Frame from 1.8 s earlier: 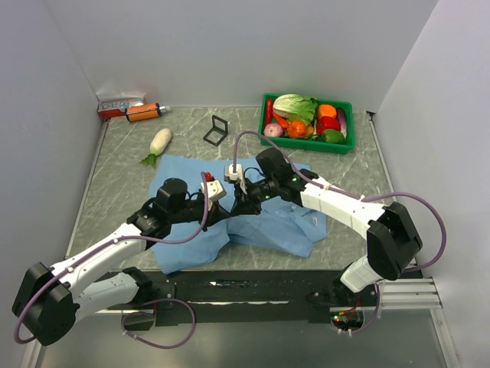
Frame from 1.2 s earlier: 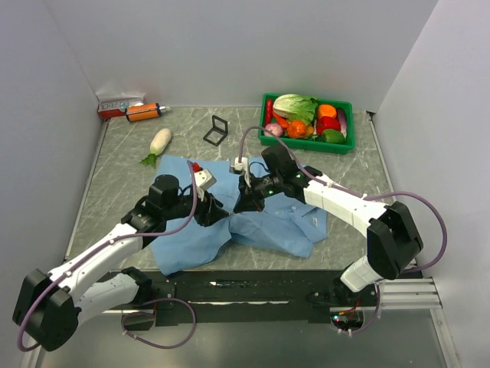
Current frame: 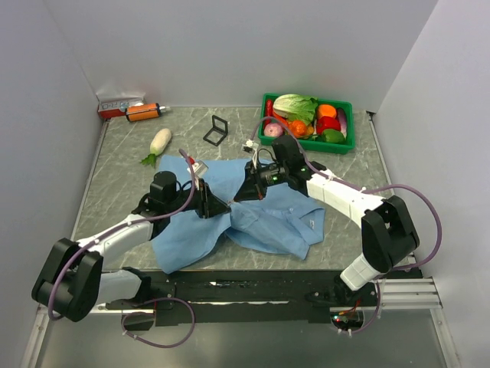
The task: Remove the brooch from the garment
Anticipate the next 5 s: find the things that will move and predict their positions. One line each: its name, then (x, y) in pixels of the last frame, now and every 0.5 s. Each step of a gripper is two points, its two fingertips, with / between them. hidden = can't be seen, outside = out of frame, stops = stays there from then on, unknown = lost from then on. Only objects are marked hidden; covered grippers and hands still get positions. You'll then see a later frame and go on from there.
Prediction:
gold brooch: (230, 202) (230, 202) (231, 199) (232, 198) (234, 195) (234, 191) stops
robot's left gripper: (227, 206)/(230, 208) (230, 206)/(232, 208) (227, 202)/(230, 205) (222, 197)/(226, 199) (228, 201)/(231, 204) (228, 200)/(231, 203) (226, 194)/(228, 195) (230, 195)/(231, 196) stops
robot's right gripper: (233, 199)/(233, 199) (233, 198)/(233, 198) (235, 195)/(235, 195) (236, 193)/(236, 193) (237, 191)/(237, 191) (238, 186)/(238, 186) stops

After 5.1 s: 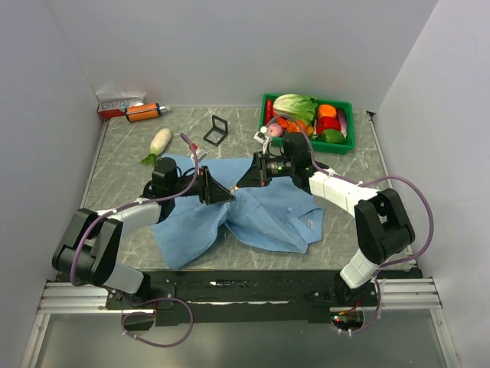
robot's left gripper: (233, 195)/(234, 197) (232, 193)/(232, 194) (231, 195)/(231, 195) (230, 196)/(230, 196) (230, 198)/(230, 198) (230, 198)/(230, 198) (226, 198)/(230, 204) (200, 173)/(218, 181) (190, 207)/(207, 216) (189, 203)/(206, 213) (180, 173)/(197, 186)
robot's right gripper: (237, 184)/(237, 184) (235, 184)/(235, 184) (235, 187)/(235, 186) (235, 196)/(237, 191) (235, 189)/(237, 184) (233, 192)/(234, 189) (232, 189)/(232, 189) (242, 191)/(242, 191) (250, 198)/(250, 198) (263, 185)/(263, 185) (264, 158)/(264, 158)

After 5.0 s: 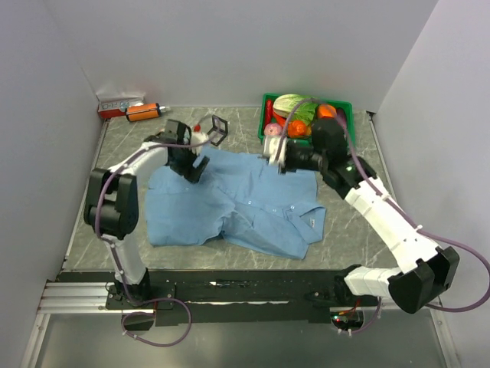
robot's left gripper: (181, 168)/(198, 181) (219, 138)/(227, 154) (236, 148)/(238, 155) (238, 143)/(239, 151) (245, 147)/(245, 151) (246, 145)/(246, 148) (246, 146)/(246, 146) (246, 146)/(246, 146) (245, 151)/(245, 151) stops
robot's right gripper: (263, 155)/(263, 155) (251, 144)/(251, 144) (252, 140)/(252, 140) (251, 138)/(251, 138) (251, 139)/(251, 139) (250, 140)/(250, 140) (250, 139)/(250, 139) (249, 150)/(250, 145) (248, 151)/(249, 148) stops

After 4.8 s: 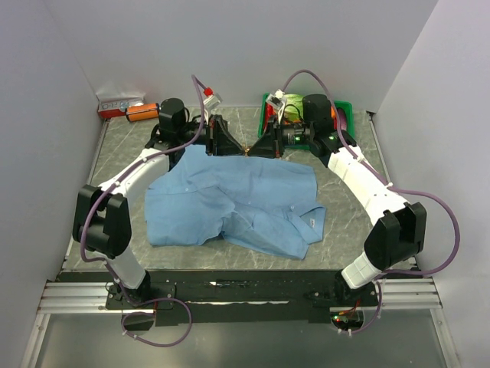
robot's right gripper: (246, 153)/(247, 152) (248, 150)/(248, 150) (249, 147)/(250, 147) (254, 139)/(255, 139) (256, 142)/(259, 138) (247, 157)/(249, 148) (248, 153)/(249, 148) (247, 152)/(248, 148) (247, 150)/(249, 147) (249, 148)/(251, 147) (253, 154)/(257, 146)

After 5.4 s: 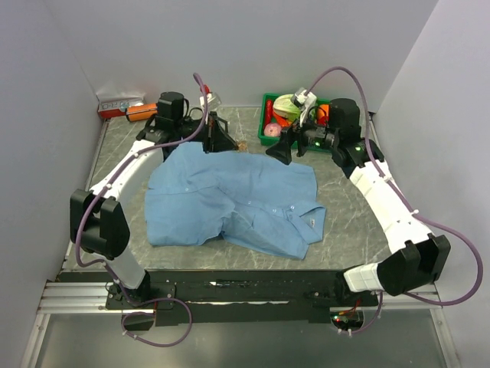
robot's left gripper: (238, 147)/(238, 147) (211, 131)/(211, 131) (207, 127)/(207, 127) (205, 116)/(205, 116) (209, 127)/(209, 127) (213, 129)/(213, 129) (213, 131)/(213, 131) (212, 131)/(212, 131) (212, 132)/(213, 132) (211, 134)/(214, 138) (209, 132)/(216, 142)
robot's right gripper: (267, 150)/(282, 134) (297, 170)/(318, 152) (301, 184)/(320, 167) (297, 181)/(316, 165) stops

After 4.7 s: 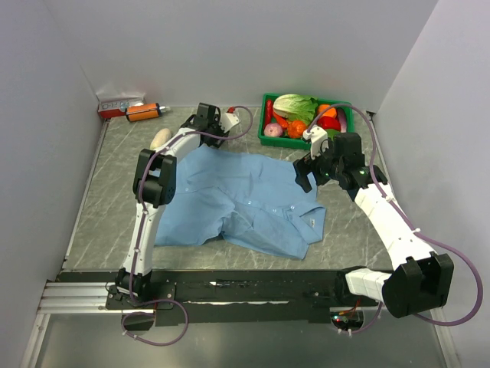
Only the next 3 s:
robot's left gripper: (210, 133)/(214, 140) (209, 132)/(216, 143) (211, 134)/(219, 146) (211, 135)/(220, 145) (210, 135)/(223, 146) (209, 138)/(226, 150) (166, 88)/(189, 96)
robot's right gripper: (297, 180)/(316, 165) (296, 180)/(315, 165) (296, 180)/(315, 166) (295, 181)/(315, 167) (295, 184)/(315, 169) (297, 184)/(317, 169) (315, 134)/(343, 128)

